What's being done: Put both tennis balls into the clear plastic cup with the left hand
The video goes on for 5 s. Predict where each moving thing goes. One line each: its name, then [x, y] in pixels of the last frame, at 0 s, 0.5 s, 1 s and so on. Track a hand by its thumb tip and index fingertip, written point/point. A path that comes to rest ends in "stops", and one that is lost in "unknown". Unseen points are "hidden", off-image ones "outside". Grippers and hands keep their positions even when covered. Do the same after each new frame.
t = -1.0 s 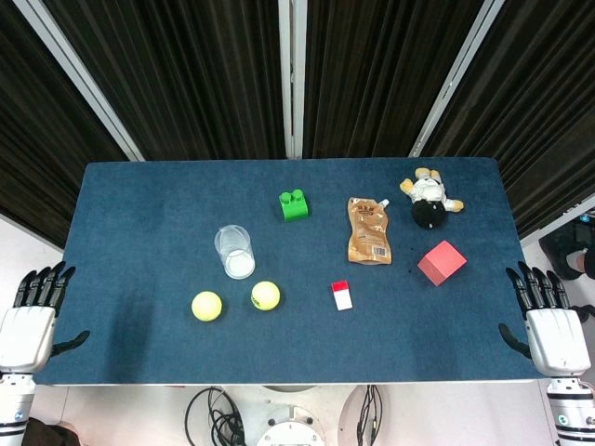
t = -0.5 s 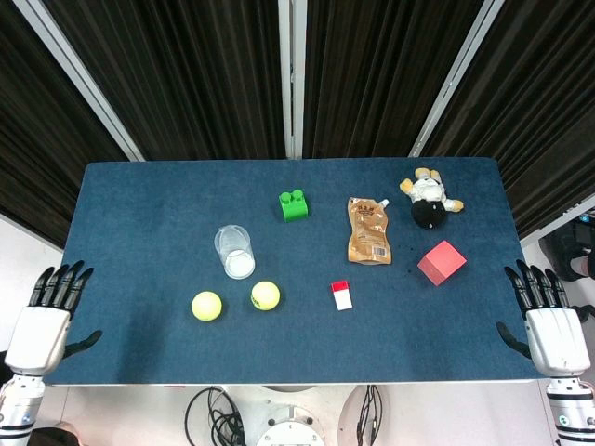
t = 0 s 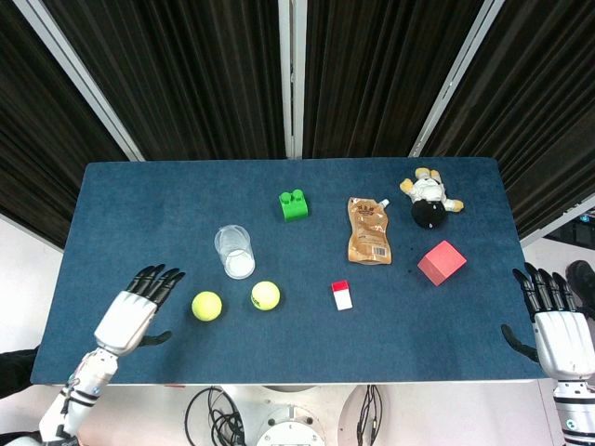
yellow tennis ball: [206, 306] [206, 306] [207, 307] [196, 294] [191, 247] [229, 243] [233, 233] [238, 259] stops
left robot hand: [171, 334]/[184, 273] [190, 333]/[211, 278] [205, 329]/[219, 290] [200, 312]/[208, 276] [201, 265]/[202, 226] [237, 262]/[244, 222] [239, 253]/[249, 213] [239, 256]/[252, 208] [251, 301]/[274, 262] [252, 315]/[279, 281] [253, 316]/[279, 282]
right robot hand: [503, 326]/[513, 269] [508, 327]/[521, 269] [513, 327]/[528, 270] [518, 325]/[533, 269] [512, 321]/[528, 265] [515, 320]/[531, 264] [517, 319]/[534, 263] [519, 319]/[535, 264] [519, 320]/[535, 265] [523, 321]/[541, 267] [525, 321]/[542, 267]

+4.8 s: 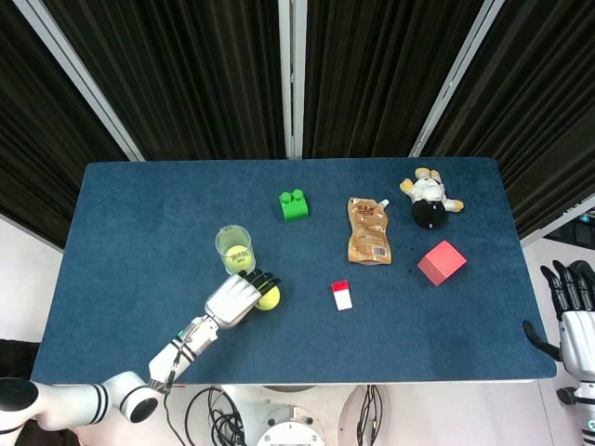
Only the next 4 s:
yellow tennis ball: [265, 295] [263, 298] [251, 274] [233, 249] [219, 234] [224, 236] [229, 242] [236, 249] [236, 248]
left robot hand: [251, 316]/[280, 281] [257, 315]/[277, 285] [248, 292]/[264, 259] [234, 268]/[244, 233] [223, 253]/[228, 217] [227, 254]/[233, 216] [223, 256]/[232, 211] [179, 275]/[184, 222] [122, 303]/[117, 245]
right robot hand: [524, 321]/[541, 267] [526, 321]/[544, 267] [527, 321]/[546, 267] [528, 322]/[548, 267] [528, 323]/[548, 267] [526, 321]/[546, 267] [524, 322]/[543, 267] [519, 323]/[533, 268] [513, 324]/[521, 269]

